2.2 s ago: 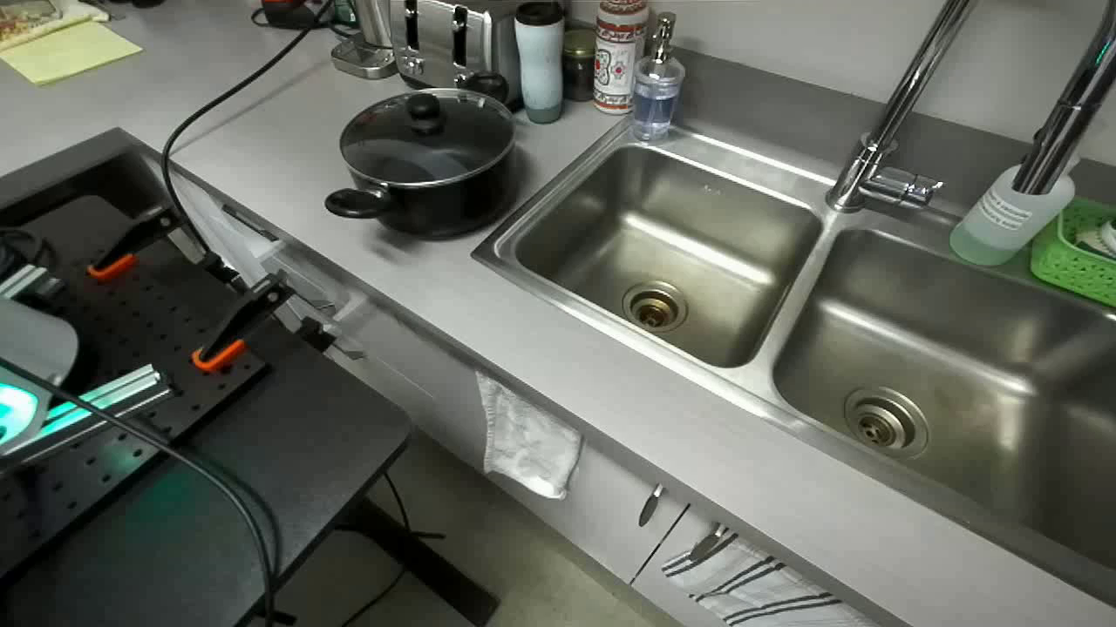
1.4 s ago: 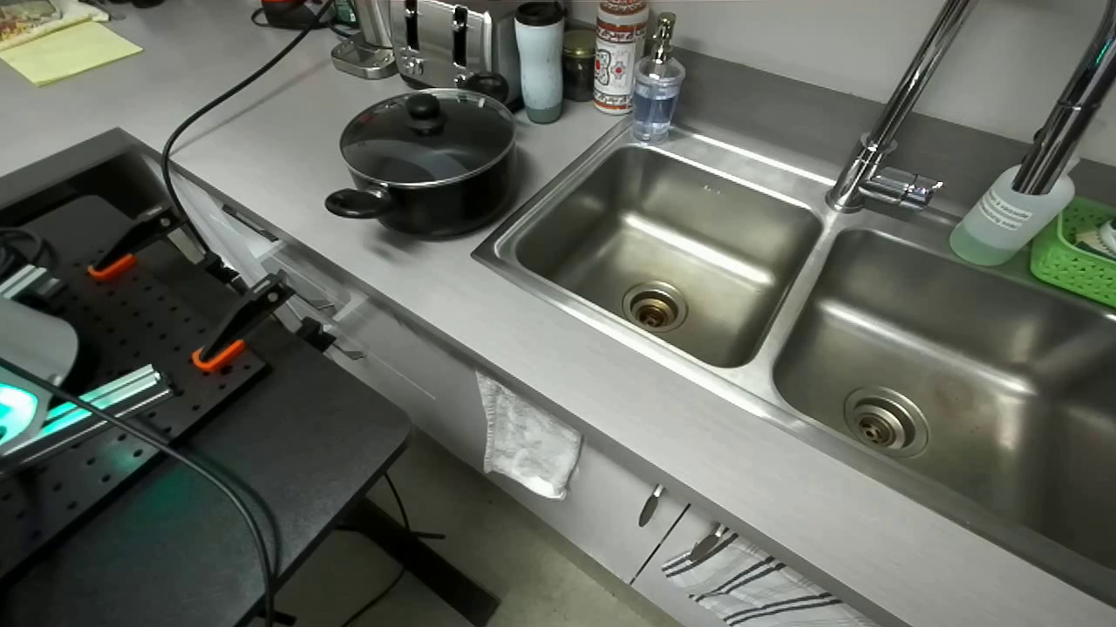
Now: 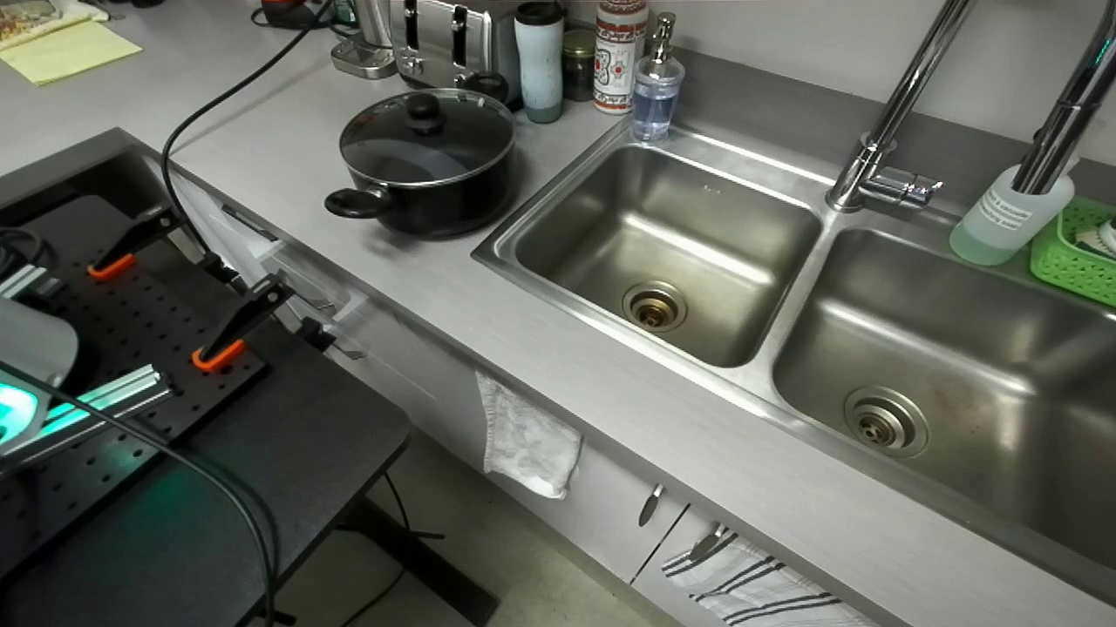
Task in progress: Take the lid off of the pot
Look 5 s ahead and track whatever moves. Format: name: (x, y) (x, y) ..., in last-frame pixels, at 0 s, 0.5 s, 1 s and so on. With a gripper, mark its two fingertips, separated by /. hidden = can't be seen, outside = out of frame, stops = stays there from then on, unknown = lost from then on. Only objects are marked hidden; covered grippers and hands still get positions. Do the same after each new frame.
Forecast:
gripper: outside outside (442, 8)/outside (475, 39)/(402, 35) (469, 74)/(397, 69) (465, 101)/(395, 94) (469, 111)/(402, 104) (472, 121)/(407, 114) (470, 128)/(413, 123) (456, 131)/(422, 128) (456, 124)/(422, 121)

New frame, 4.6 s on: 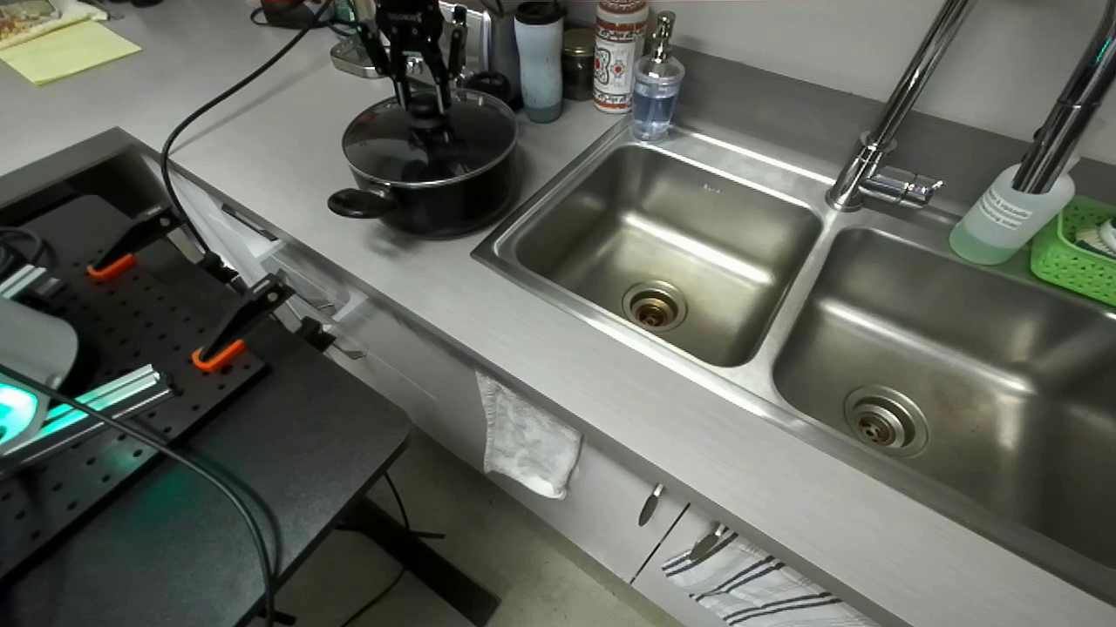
glass lid with black knob: (429, 136) (428, 112) (423, 91) (403, 79) (372, 74) (340, 69) (315, 62) (285, 60) (278, 70) (276, 81) (285, 94)
gripper: (456, 131)/(422, 128) (457, 116)/(422, 113) (452, 76)/(415, 74) (427, 68)/(390, 68) (389, 62)/(350, 66) (357, 50)/(318, 58) (324, 36)/(286, 48) (291, 31)/(255, 45) (277, 40)/(242, 56) (278, 52)/(246, 67) (287, 63)/(257, 77)

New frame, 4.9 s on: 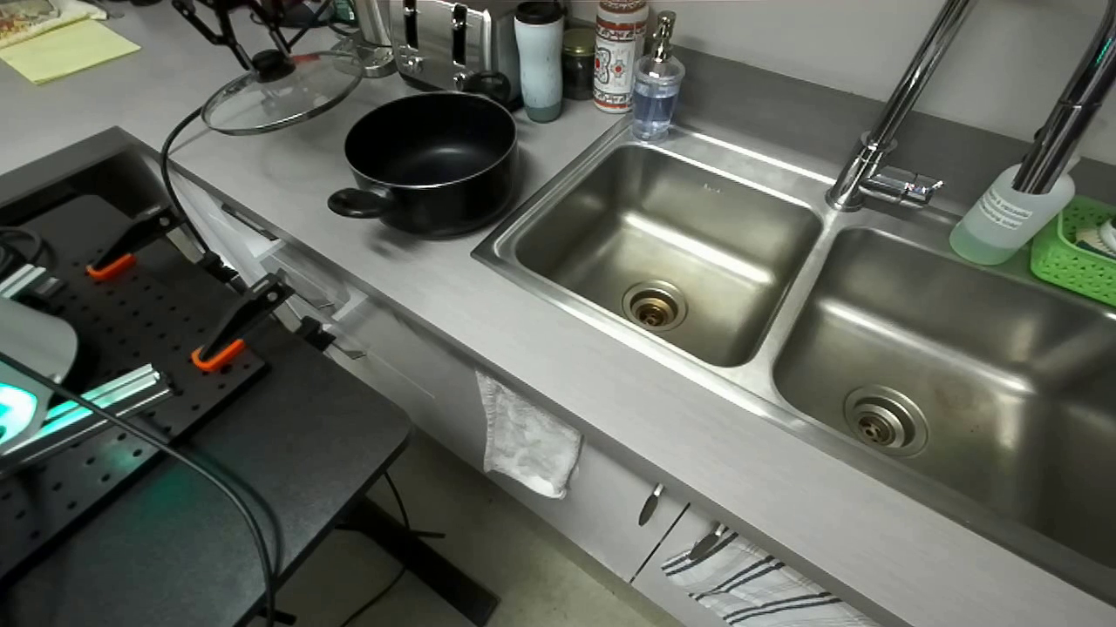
glass lid with black knob: (284, 92) (292, 104) (300, 115) (308, 126) (316, 138) (320, 143) (325, 146) stops
gripper: (286, 62)/(256, 77) (297, 74)/(268, 87) (315, 90)/(288, 103) (322, 101)/(295, 114) (328, 111)/(303, 123) (335, 119)/(311, 131) (343, 119)/(319, 131) (350, 116)/(319, 132) (356, 104)/(310, 127) (354, 101)/(309, 124) (345, 84)/(297, 108)

